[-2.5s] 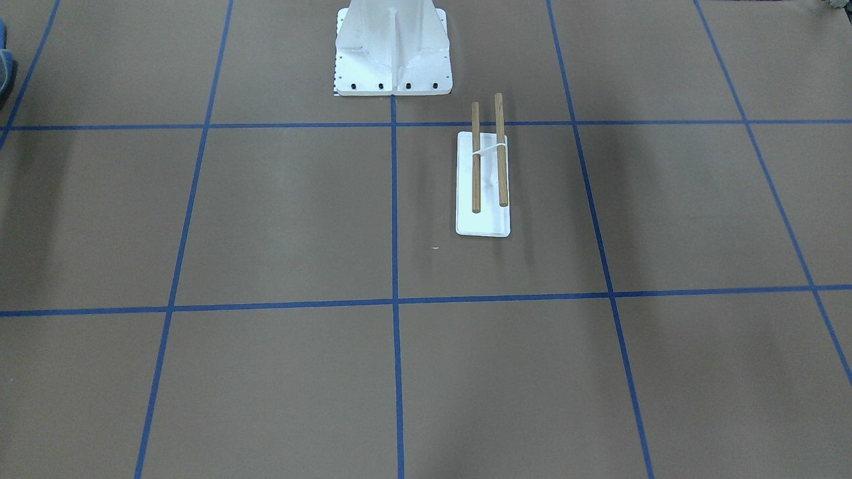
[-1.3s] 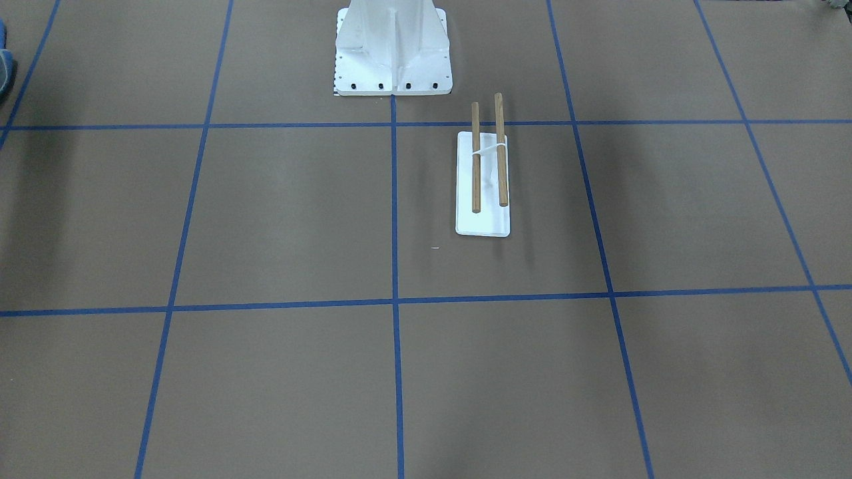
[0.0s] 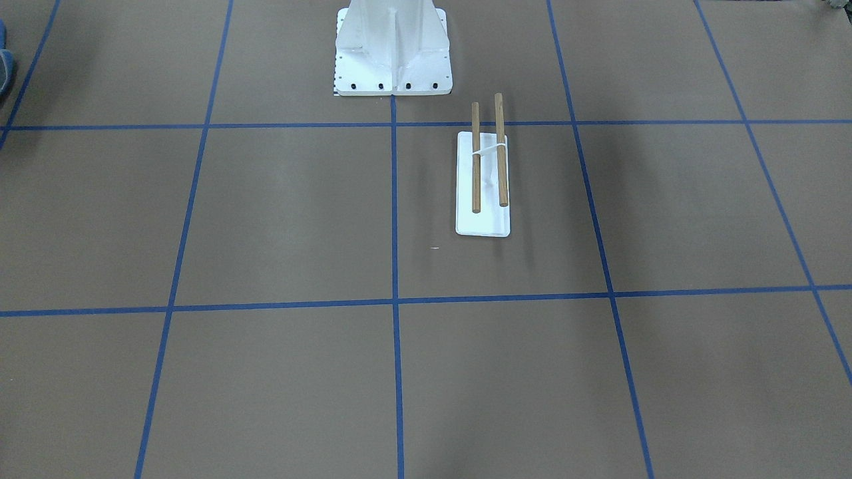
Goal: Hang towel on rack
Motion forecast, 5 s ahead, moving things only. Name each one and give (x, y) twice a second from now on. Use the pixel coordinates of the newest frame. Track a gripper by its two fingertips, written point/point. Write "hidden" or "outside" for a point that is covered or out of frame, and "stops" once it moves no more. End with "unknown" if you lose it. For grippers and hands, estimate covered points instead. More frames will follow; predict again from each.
blue towel: (1, 67) (1, 67) (1, 67) (1, 68) (1, 69) (3, 80) (5, 93) (50, 136) (105, 187) (161, 238) (243, 246)
robot's left gripper: outside outside outside outside outside outside outside outside outside outside (771, 268)/(734, 280)
robot's right gripper: outside outside outside outside outside outside outside outside outside (98, 185)/(97, 185) (202, 185)/(202, 186)

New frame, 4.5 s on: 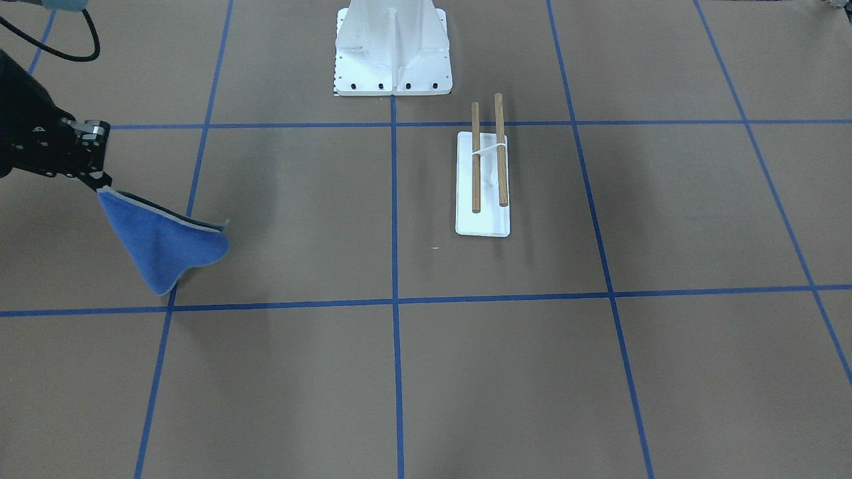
blue towel: (162, 239) (245, 247) (286, 235) (321, 232) (354, 233) (370, 236) (368, 243) (366, 250) (371, 252) (381, 250) (392, 256)
robot's left gripper: outside (766, 268)/(730, 281) (603, 259)/(579, 294) (487, 266)/(467, 304) (428, 244)/(415, 285) (403, 222)/(393, 265) (391, 210)/(379, 250) (389, 206)/(377, 246) (386, 213)/(378, 244) (379, 232)/(379, 232) (386, 236)/(386, 236)
robot's right gripper: (100, 185)/(100, 185) (204, 185)/(204, 185) (259, 171)/(259, 171) (315, 153)/(315, 153) (352, 162)/(352, 162) (365, 186)/(365, 186) (366, 193)/(366, 193) (363, 195)/(362, 195) (361, 196)/(361, 196) (359, 196)/(359, 196) (353, 194)/(321, 197)

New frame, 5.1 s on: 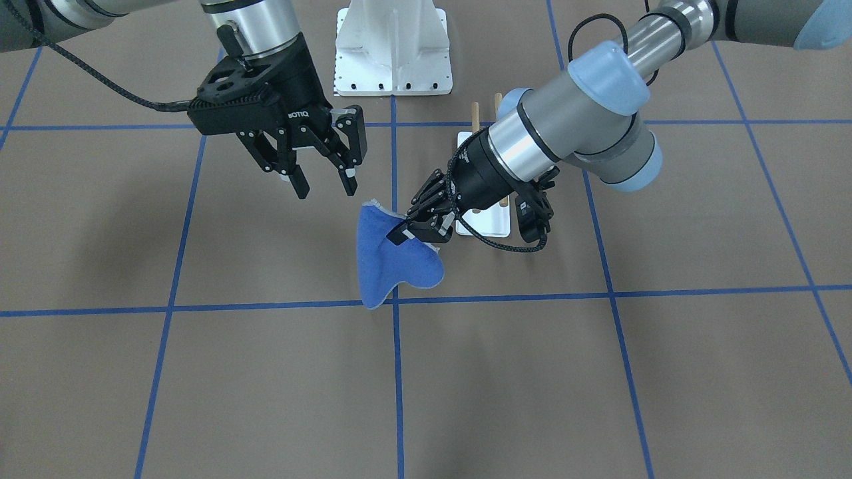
blue towel: (394, 257) (412, 226) (431, 194) (455, 189) (482, 194) (503, 198) (500, 202) (497, 206) stops
robot's left gripper: (389, 238)/(388, 239) (405, 238)/(405, 239) (424, 177)/(424, 178) (467, 149)/(467, 149) (493, 164)/(493, 163) (540, 180)/(539, 179) (537, 180)/(536, 179) (534, 186)/(528, 180) (545, 200)/(526, 184) (574, 243)/(540, 222) (657, 295)/(611, 271)
robot's right gripper: (349, 192)/(310, 195) (272, 204)/(205, 209) (213, 263)/(143, 269) (167, 293)/(94, 301) (137, 302)/(61, 312) (136, 302)/(60, 312) (136, 303)/(60, 312) (137, 303)/(60, 312) (137, 302)/(61, 312) (132, 299)/(56, 309) (126, 299)/(50, 310)

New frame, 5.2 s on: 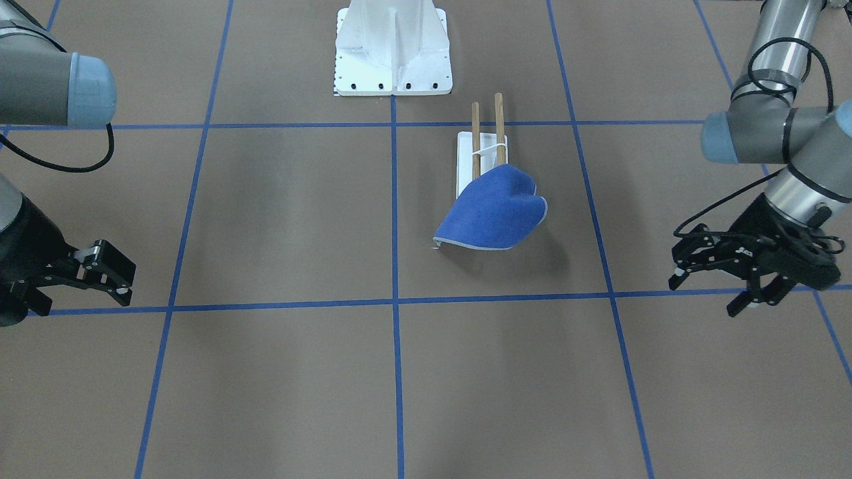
robot's left gripper: (720, 312)/(667, 287) outside/(794, 273) outside outside outside outside outside outside stops
robot's right gripper: (119, 301)/(42, 311) (68, 314)/outside outside outside outside outside outside outside stops

